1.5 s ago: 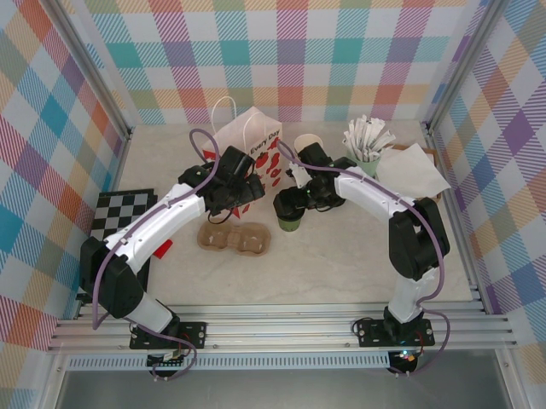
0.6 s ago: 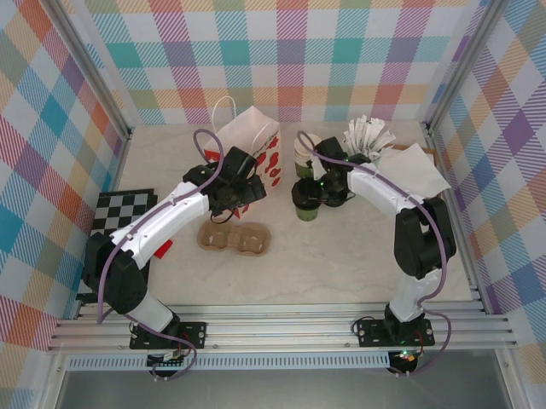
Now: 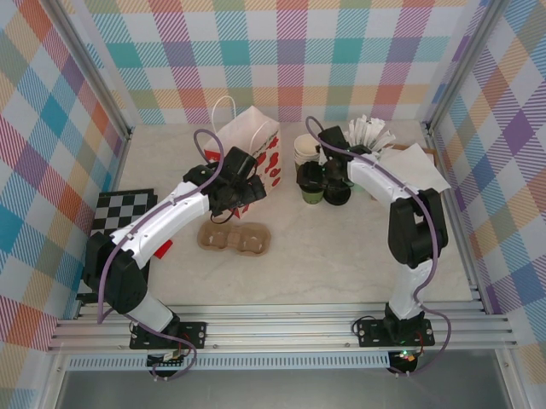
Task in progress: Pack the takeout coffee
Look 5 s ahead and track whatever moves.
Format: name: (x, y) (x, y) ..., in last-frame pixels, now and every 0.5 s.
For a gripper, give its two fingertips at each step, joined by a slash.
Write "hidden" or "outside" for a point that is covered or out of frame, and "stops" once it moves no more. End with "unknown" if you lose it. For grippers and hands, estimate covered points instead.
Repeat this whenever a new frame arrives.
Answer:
brown cardboard cup carrier: (234, 238) (234, 238) (234, 238) (234, 238) (234, 238) (234, 238) (234, 238) (272, 238) (290, 236) (293, 232) (304, 219)
green coffee cup with black lid: (312, 185) (319, 180) (326, 176) (329, 174) stops
black plastic lid: (337, 193) (347, 196) (357, 199) stops
robot's left gripper: (225, 204)/(255, 192) (226, 205)/(256, 193) (226, 205)/(256, 193) (229, 206)/(259, 195) (217, 213)/(248, 207) (174, 222)/(203, 206) (194, 233)/(219, 218) (237, 248)/(263, 242) (207, 236)/(235, 225) (183, 246)/(211, 229) (181, 203)/(208, 184)
robot's right gripper: (303, 181)/(323, 184) (325, 184)/(346, 191) (322, 171)/(340, 180) (320, 162)/(339, 175) (321, 164)/(345, 178) (311, 175)/(338, 185) (272, 223)/(297, 220) (284, 224)/(311, 221) (278, 235)/(304, 236) (281, 242)/(299, 242) (297, 235)/(299, 234)

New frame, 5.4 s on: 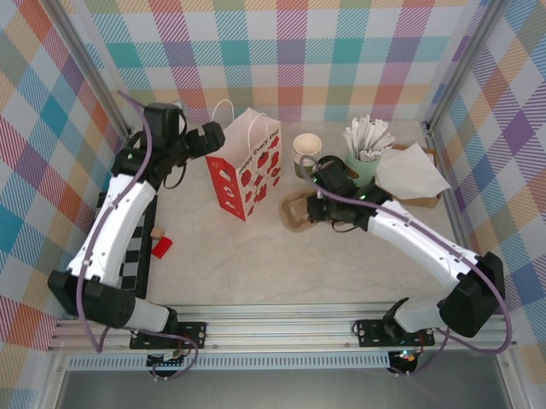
red and white paper bag: (245, 164) (246, 165) (249, 172) (253, 187) (252, 195) (250, 196) (252, 194) (255, 188) (258, 183) (263, 183) (278, 186)
brown cardboard cup carrier: (313, 208) (329, 147) (317, 114) (296, 103) (270, 131) (267, 139) (264, 145) (261, 149) (258, 153) (260, 162) (266, 156)
robot's left gripper: (185, 145)/(216, 134) (210, 121)/(229, 119) (241, 127)/(242, 127) (263, 149)/(263, 150) (248, 152)/(248, 152) (244, 150)/(244, 150) (244, 136)/(245, 136) (259, 133)/(259, 133) (250, 126)/(251, 126) (250, 135)/(250, 135) (239, 141)/(249, 136)
robot's right gripper: (313, 207)/(316, 206) (329, 155)/(332, 155) (320, 98)/(323, 99) (294, 92)/(296, 92) (264, 133)/(266, 134) (257, 136)/(259, 136) (273, 161)/(274, 162) (260, 154)/(261, 154) (252, 149)/(253, 149) (263, 171)/(265, 171) (268, 162)/(270, 162)

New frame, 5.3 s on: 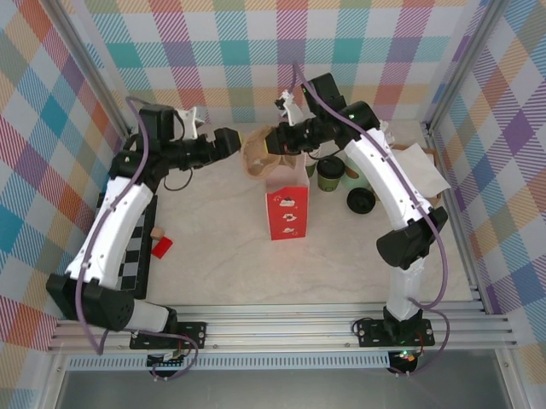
red and white paper bag: (287, 188) (286, 186) (285, 183) (284, 184) (284, 194) (287, 207) (296, 219) stops
brown cardboard cup carrier: (270, 153) (276, 134) (283, 110) (292, 112) (295, 117) (299, 126) (301, 145) (299, 159) (298, 177) (298, 197) (296, 211)
robot's left gripper: (222, 152)/(243, 143) (218, 196)/(244, 180) (255, 198)/(284, 183) (257, 193)/(269, 188) (265, 191)/(265, 191) (259, 196)/(259, 196) (256, 187)/(269, 195) (267, 160)/(283, 165) (280, 159)/(280, 159) (277, 155)/(277, 155) (265, 152)/(265, 152)
robot's right gripper: (265, 149)/(267, 149) (271, 130)/(273, 130) (280, 92)/(282, 91) (289, 106)/(292, 105) (289, 108)/(292, 107) (298, 122)/(300, 121) (297, 143)/(299, 143) (296, 163)/(298, 163) (292, 179)/(294, 180) (298, 197)/(300, 196) (298, 209)/(301, 208)

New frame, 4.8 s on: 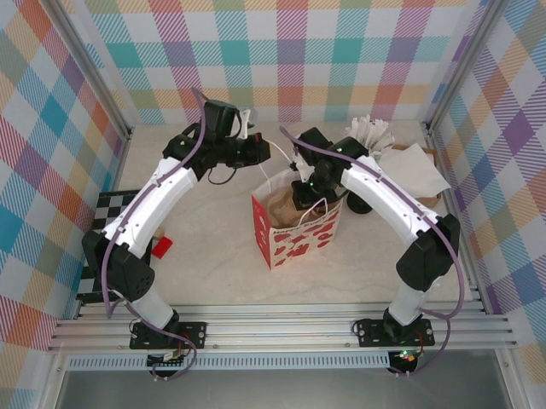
red and white paper bag: (295, 218) (292, 219) (289, 218) (289, 217) stops
brown cardboard cup carrier: (299, 210) (293, 213) (290, 223) hidden hidden hidden hidden hidden hidden hidden hidden
robot's left gripper: (270, 152)/(270, 152) (260, 153)/(260, 153) (257, 149)/(257, 149) (258, 150)/(258, 150) (260, 150)/(260, 150) (268, 150)/(268, 150) (240, 156)/(264, 149) (271, 196)/(290, 214) (289, 208)/(294, 215) (300, 221)/(305, 230) (245, 170)/(273, 192)
robot's right gripper: (299, 207)/(302, 207) (291, 209)/(294, 208) (292, 221)/(294, 220) (292, 226)/(295, 224) (293, 230)/(296, 228) (289, 227)/(291, 226) (286, 227)/(289, 226) (284, 226)/(286, 225) (284, 226)/(287, 225) (285, 230)/(287, 229) (287, 234)/(289, 233)

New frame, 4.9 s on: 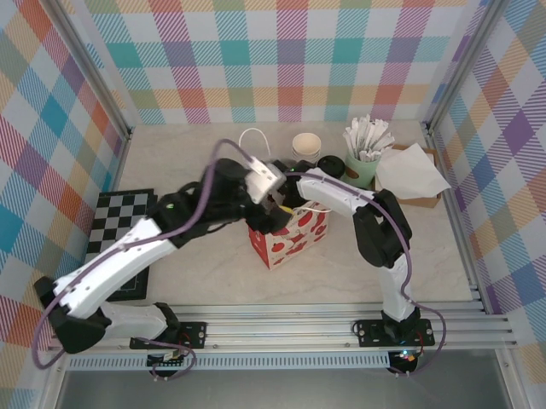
robot's left gripper: (268, 187)/(289, 211) (226, 152)/(259, 155) (249, 145)/(249, 145) (249, 148)/(249, 148) (249, 145)/(249, 145) (251, 147)/(251, 147) (251, 148)/(251, 148) (252, 147)/(252, 147) stops
robot's right gripper: (286, 233)/(288, 232) (289, 237)/(291, 236) (289, 236)/(291, 235) (290, 234)/(292, 233) (281, 232)/(293, 225) (271, 223)/(286, 213) (283, 224)/(284, 223) (288, 228)/(289, 227) (287, 229)/(288, 228) (291, 231)/(292, 230) (284, 223)/(290, 217)

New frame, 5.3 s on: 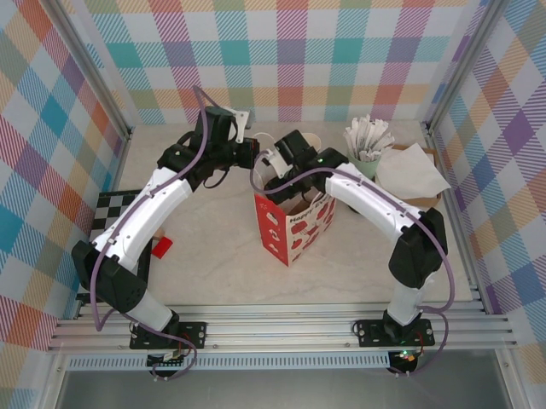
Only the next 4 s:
red and white paper bag: (293, 209) (295, 210) (295, 208) (283, 194) (259, 210) (257, 197) (254, 185) (254, 179) (257, 176)
brown cardboard cup carrier: hidden hidden hidden (278, 207) (253, 215) (255, 202) (256, 190) stops
robot's left gripper: (256, 148)/(256, 148) (256, 150)/(256, 150) (259, 147)/(259, 147) (257, 134)/(257, 134) (259, 155)/(259, 155) (227, 156)/(257, 167) (232, 139)/(259, 153) (249, 135)/(252, 136) (251, 135)/(251, 135)
robot's right gripper: (271, 194)/(284, 185) (274, 153)/(301, 137) (306, 170)/(320, 161) (310, 155)/(310, 154) (295, 169)/(295, 169) (298, 158)/(299, 158) (288, 157)/(289, 157) (277, 145)/(293, 138) (305, 137)/(336, 134)

